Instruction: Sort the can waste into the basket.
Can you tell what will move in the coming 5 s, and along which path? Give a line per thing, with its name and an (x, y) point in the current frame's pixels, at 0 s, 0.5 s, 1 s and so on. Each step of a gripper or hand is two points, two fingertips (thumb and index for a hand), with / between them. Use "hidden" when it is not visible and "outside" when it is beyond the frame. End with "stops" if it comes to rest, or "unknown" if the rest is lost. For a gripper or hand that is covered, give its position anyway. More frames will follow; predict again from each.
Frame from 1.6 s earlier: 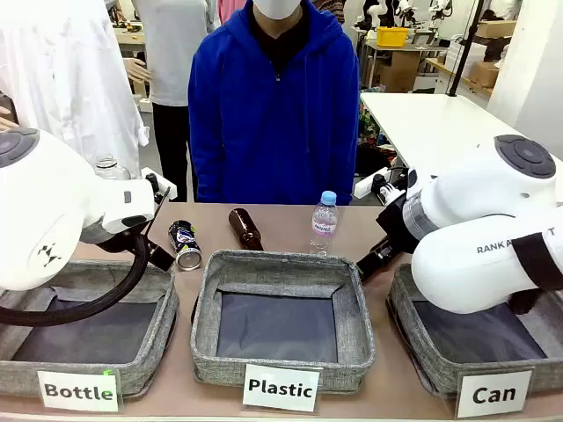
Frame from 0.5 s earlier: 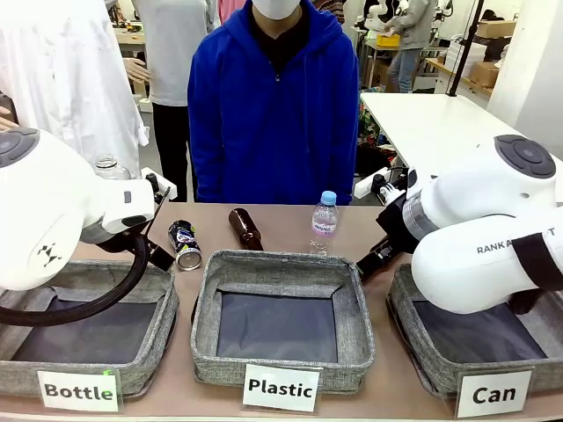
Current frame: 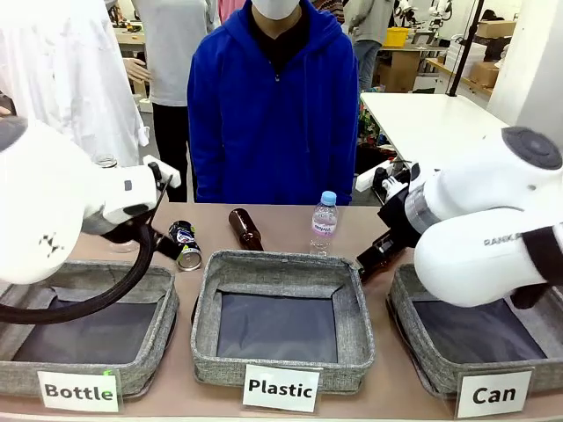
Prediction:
brown glass bottle: (248, 236) (248, 236) (248, 236) (248, 236) (248, 236) (248, 236) (223, 240) (182, 248) (141, 256) (115, 310) (115, 317)
hand on the left: outside outside outside outside outside (256, 214)/(245, 223) (234, 222)/(218, 232) (196, 236)/(175, 246) (159, 250)/(131, 260) (135, 299)/(104, 320) (173, 226)/(162, 239)
robot's left gripper: (176, 260)/(144, 241) (142, 214)/(115, 208) outside outside outside outside outside outside outside outside outside
robot's right gripper: (389, 242)/(359, 263) (440, 233)/(407, 242) outside/(556, 216) outside outside outside/(558, 206) (536, 229)/(483, 211) (549, 234)/(492, 222) (520, 215)/(472, 215) (513, 225)/(467, 220) (503, 227)/(459, 217)

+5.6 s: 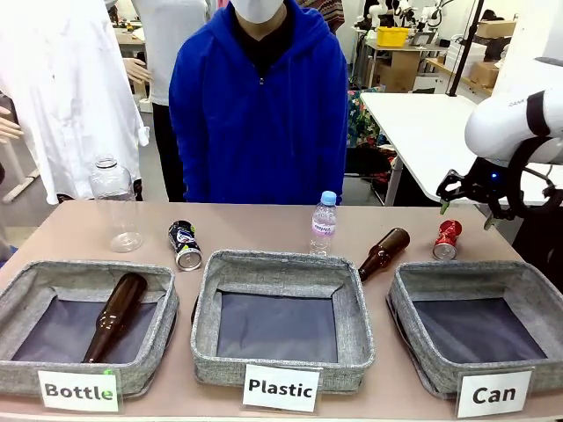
small water bottle with blue cap: (324, 226) (324, 226) (324, 226) (324, 226) (325, 225) (326, 225) (325, 221) (296, 222) (275, 287) (265, 322) (259, 336)
crushed red can: (447, 239) (447, 239) (447, 239) (450, 238) (468, 232) (486, 227) (508, 233) (525, 259) (523, 253) (486, 289) (454, 303)
hand on the left: outside outside outside outside outside outside (317, 215)/(330, 236) (286, 215)/(295, 236) (266, 273)/(266, 301) (256, 233)/(250, 252) (225, 206)/(219, 214)
robot's right gripper: (483, 228)/(443, 213) (473, 229)/(435, 216) (469, 235)/(433, 224) (452, 240)/(441, 236) (448, 239)/(443, 237) (458, 222)/(446, 218) (494, 220)/(480, 220) (511, 263)/(511, 274) (503, 246)/(507, 259) (500, 228)/(507, 260) (498, 225)/(506, 261)

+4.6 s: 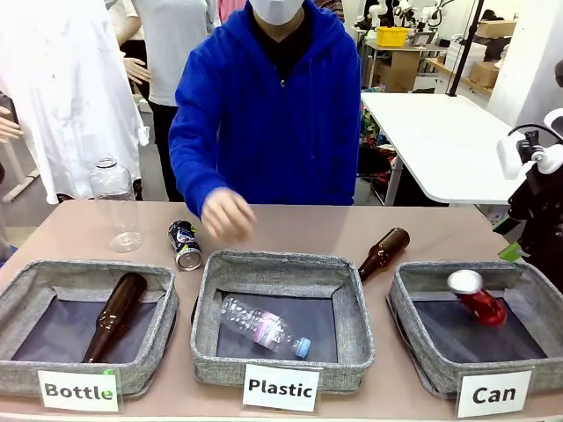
brown glass bottle: (384, 253) (384, 253) (384, 253) (384, 253) (384, 253) (384, 253) (381, 253) (363, 236) (309, 211) (246, 198) (163, 255)
small water bottle with blue cap: (263, 327) (258, 338) (263, 325) stops
crushed red can: (477, 298) (448, 304) stops
hand on the left: (254, 220)/(247, 236) (217, 203)/(212, 208) outside outside outside outside outside (252, 181)/(250, 191) (255, 184)/(247, 198) (260, 189)/(241, 210) (190, 243)/(148, 258)
hand on the right: outside outside outside outside outside (311, 192)/(315, 200) (351, 223)/(366, 233) (354, 228)/(376, 241) (310, 200)/(322, 215) (270, 176)/(266, 189) (272, 175)/(267, 189)
robot's left gripper: outside outside outside outside outside outside outside (34, 202)/(19, 244) (128, 199)/(88, 225) (152, 178)/(108, 202) (119, 157)/(79, 186)
robot's right gripper: (497, 233)/(503, 257) (497, 226)/(505, 263) (515, 240)/(502, 244) (521, 231)/(502, 190) (511, 213)/(500, 159) (513, 221)/(500, 170) stops

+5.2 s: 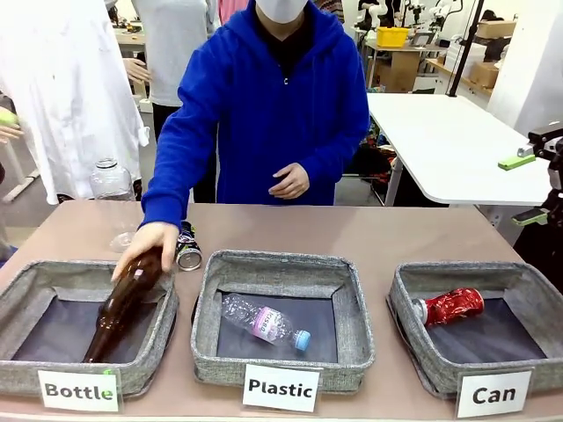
brown glass bottle: (115, 317) (102, 317) (97, 316) (105, 317) stops
brown glass bottle: (132, 283) (133, 318) (125, 327) (131, 327) stops
large clear plastic bottle: (116, 205) (116, 205) (116, 205) (116, 205) (116, 205) (116, 205) (116, 205) (116, 205) (146, 184) (223, 193) (303, 292)
hand on the left: (166, 270)/(114, 280) (155, 287)/(124, 302) (205, 201)/(194, 215) (266, 147)/(265, 153) (262, 153)/(262, 160) (253, 157)/(252, 163) (212, 164)/(202, 167) (145, 207)/(109, 195) (167, 203)/(129, 166) (237, 214)/(200, 186) (301, 302)/(281, 311)
robot's left gripper: (1, 125)/outside outside outside (19, 164)/outside (152, 220)/(101, 229) (165, 226)/(115, 233) (192, 214)/(144, 223) (204, 201)/(159, 208) (49, 151)/(30, 179) outside (72, 129)/(49, 167)

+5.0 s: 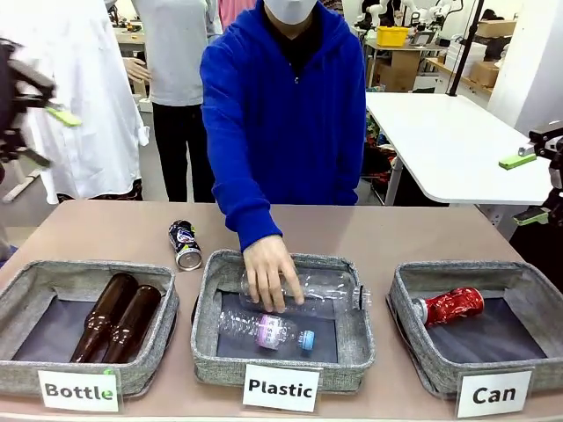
small water bottle with blue cap: (265, 331) (265, 344) stops
large clear plastic bottle: (303, 292) (287, 312) stops
hand on the left: (301, 302)/(281, 311) (281, 228)/(276, 245) (234, 199)/(228, 203) outside outside outside outside outside outside outside outside
robot's left gripper: (72, 129)/(49, 167) (163, 179)/(127, 201) (65, 142)/(39, 175) (97, 169)/(70, 200) (191, 192)/(151, 208) (204, 213)/(164, 221) (206, 219)/(167, 223) (201, 221)/(161, 230) (206, 227)/(169, 236) (203, 241)/(170, 249) (199, 242)/(176, 247)

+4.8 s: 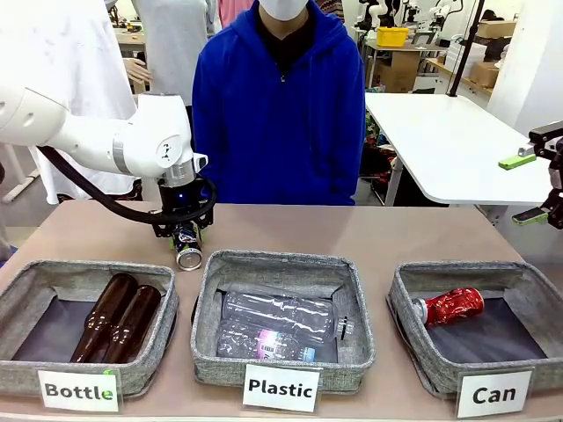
crushed black printed can: (186, 244) (188, 243) (181, 223) (144, 196) (72, 218) (48, 237) (216, 209) (393, 204) (483, 254) (502, 261) (477, 301)
robot's left gripper: (191, 246)/(186, 247) (191, 245)/(185, 246) (194, 231)/(178, 235) (154, 181)/(134, 186) (99, 214)/(86, 216) (70, 241)/(64, 237) (156, 217)/(154, 204) (408, 224)/(407, 202) (503, 273)/(503, 254) (512, 281)/(511, 264) (509, 282)/(508, 256)
robot's right gripper: (515, 220)/(501, 168) (515, 220)/(501, 168) (515, 220)/(501, 168) (515, 220)/(502, 168) (515, 220)/(502, 168) (515, 220)/(502, 168) (548, 233)/(529, 180) outside outside outside outside

